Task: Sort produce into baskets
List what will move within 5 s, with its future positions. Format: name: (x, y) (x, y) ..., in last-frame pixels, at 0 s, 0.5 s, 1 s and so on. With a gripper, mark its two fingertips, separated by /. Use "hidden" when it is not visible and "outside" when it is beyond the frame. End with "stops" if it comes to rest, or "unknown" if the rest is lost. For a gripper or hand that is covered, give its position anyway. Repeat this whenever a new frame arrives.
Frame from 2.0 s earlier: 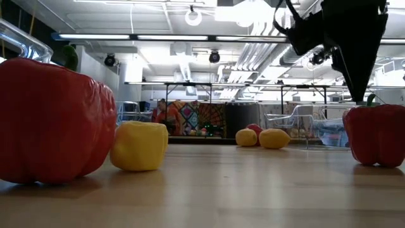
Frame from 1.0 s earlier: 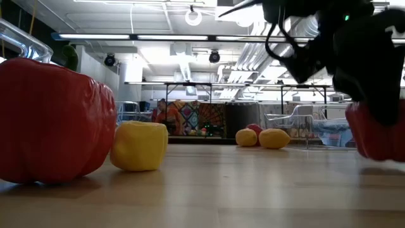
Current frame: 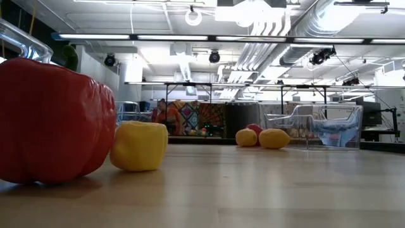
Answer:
red bell pepper: (51, 121) (51, 121) (51, 121) (51, 121) (51, 121) (51, 121) (52, 121) (56, 119) (86, 102) (225, 48) (349, 1)
small yellow pepper: (139, 146) (139, 146) (139, 146) (139, 146) (139, 146) (139, 146) (140, 146) (142, 146) (148, 146) stops
robot's left gripper: outside outside outside (102, 31)/outside (120, 44)/outside (119, 37)/outside (106, 74)/(40, 14) (105, 107)/(43, 75) (123, 65)/(94, 26) outside outside
robot's right gripper: outside outside outside outside outside outside (394, 16)/(399, 51) (394, 15)/(398, 51) outside outside outside

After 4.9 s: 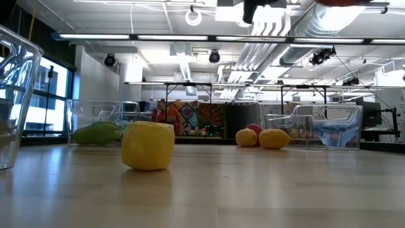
red bell pepper: (345, 1) (375, 6) (395, 22) (400, 30) hidden hidden hidden hidden hidden hidden hidden
robot's left gripper: outside outside outside outside outside (368, 23)/outside (252, 28)/outside (199, 12)/outside outside (177, 1)/outside (176, 8)/outside
robot's right gripper: outside outside outside outside outside outside outside outside/(293, 2) (237, 70)/(260, 81) (235, 106)/(256, 110) (240, 120)/(255, 120)

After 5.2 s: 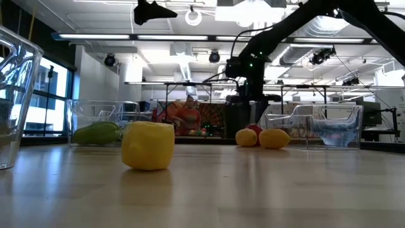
yellow lemon: (246, 137) (246, 137) (241, 137) (240, 138) (240, 138) (240, 138) (230, 138) (220, 138) stops
robot's left gripper: (176, 8)/outside (176, 8)/outside (175, 9)/outside (174, 11)/outside (174, 13)/outside (175, 9)/outside (175, 6)/outside (174, 4)/outside (173, 1)/outside outside outside
robot's right gripper: (248, 124)/(255, 124) (255, 129)/(255, 129) (242, 128)/(242, 128) (252, 122)/(252, 122) (262, 125)/(262, 125) (259, 127)/(259, 127) (250, 129)/(250, 129) (249, 129)/(249, 129) (252, 123)/(252, 123) (263, 79)/(262, 79) (279, 108)/(267, 113)

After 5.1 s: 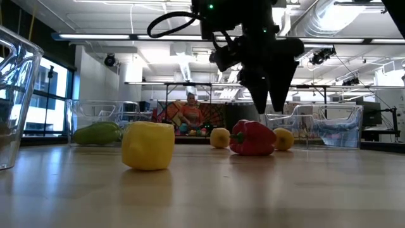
red bell pepper: (252, 138) (252, 138) (252, 138) (255, 109) (315, 21) hidden hidden hidden hidden hidden hidden
robot's right gripper: (278, 112)/(262, 113) (258, 115)/(242, 117) (261, 143)/(246, 142) (255, 123)/(248, 126) outside/(302, 17) outside outside outside outside outside outside

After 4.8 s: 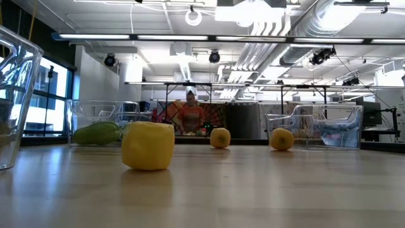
yellow lemon: (220, 138) (220, 138) (220, 138) (220, 138) (220, 138) (224, 129) (271, 90) (305, 66) (312, 77) (323, 100) (324, 106)
robot's right gripper: outside outside/(347, 12) (250, 43)/(275, 61) (212, 112)/(238, 122) (201, 137)/(226, 143) (217, 141)/(232, 143) (262, 75)/(274, 76) (299, 63)/(313, 68) (295, 87)/(311, 90) (313, 108)/(329, 105) (313, 115)/(329, 116)

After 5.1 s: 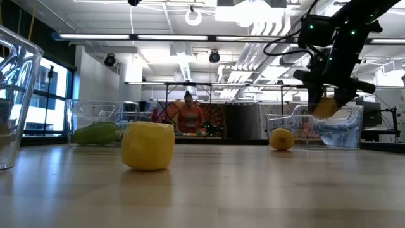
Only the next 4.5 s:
small yellow pepper: (148, 146) (148, 146) (148, 146) (148, 146) (148, 146) (148, 146) (148, 146) (156, 136) (196, 93) (243, 59)
yellow lemon: (324, 108) (316, 103) (309, 125) (305, 137) stops
robot's left gripper: outside outside outside outside outside (155, 5)/outside (149, 10)/outside outside outside outside
robot's right gripper: (311, 113)/(328, 116) (304, 107)/(320, 111) (288, 93)/(315, 101) (238, 39)/(255, 68) (199, 41)/(237, 95) (129, 67)/(195, 105) (110, 140)/(187, 163) (134, 150)/(192, 163) (190, 87)/(204, 89) (234, 69)/(243, 67)

